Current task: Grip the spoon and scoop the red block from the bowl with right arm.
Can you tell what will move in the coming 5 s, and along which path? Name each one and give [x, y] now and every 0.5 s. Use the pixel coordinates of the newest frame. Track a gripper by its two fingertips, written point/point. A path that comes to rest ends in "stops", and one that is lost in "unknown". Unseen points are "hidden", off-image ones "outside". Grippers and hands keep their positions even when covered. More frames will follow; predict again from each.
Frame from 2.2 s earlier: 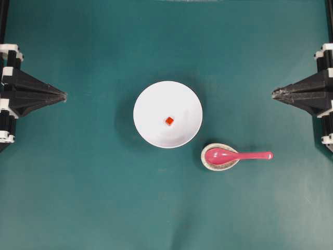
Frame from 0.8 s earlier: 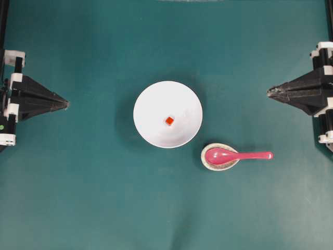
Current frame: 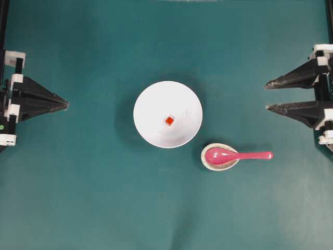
robot's right gripper: [275, 116]/[271, 77] [270, 133]/[264, 98] [260, 158]/[253, 126] [257, 171]/[252, 142] [255, 169]/[252, 140] [256, 169]/[253, 141] [260, 170]/[256, 141] [261, 169]/[257, 141] [261, 166]/[257, 143] [260, 164]/[257, 145] [259, 165]/[256, 146]

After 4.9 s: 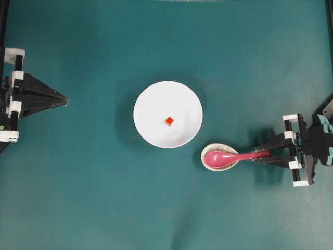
pink spoon: [234, 157] [233, 158] [230, 149] [234, 129] [231, 118] [226, 110] [211, 112] [200, 110] [198, 106] [195, 109] [189, 115]
robot's right gripper: [259, 164]/[257, 146] [262, 166]/[258, 147] [257, 158]/[254, 137] [268, 132]/[264, 111] [269, 116]/[266, 94] [256, 113]/[254, 92] [239, 114]/[238, 93] [223, 111]/[223, 91] [219, 108]/[220, 88] [207, 111]/[208, 92] [202, 119]/[202, 100]

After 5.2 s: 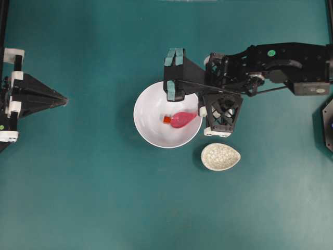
pink spoon: [187, 117] [175, 115] [165, 113] [163, 112] [163, 112] [165, 111] [168, 111] [170, 112] [172, 110] [180, 111] [182, 112]
small red block: [167, 120] [156, 116] [146, 113] [146, 113] [146, 113] [147, 113] [148, 112] [150, 113] [153, 110] [161, 111] [165, 111]
robot's right gripper: [198, 119]/[198, 100] [186, 118]/[187, 99] [176, 115]/[177, 96] [175, 114]/[176, 95] [174, 114]/[175, 95] [178, 115]/[180, 96] [184, 115]/[185, 96] [186, 119]/[188, 100] [191, 117]/[192, 97] [199, 120]/[200, 100] [202, 120]/[204, 101]

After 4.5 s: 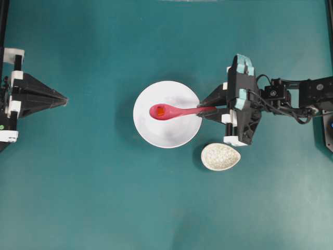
pink spoon: [180, 111] [182, 112] [182, 113] [185, 112] [186, 108] [187, 103] stops
small red block: [161, 111] [165, 111] [164, 112] [166, 112] [166, 108] [166, 102] stops
robot's right gripper: [199, 120]/[200, 100] [202, 120]/[204, 101] [202, 120]/[203, 101] [206, 120]/[207, 100] [209, 115]/[210, 95] [211, 110]/[212, 89] stops

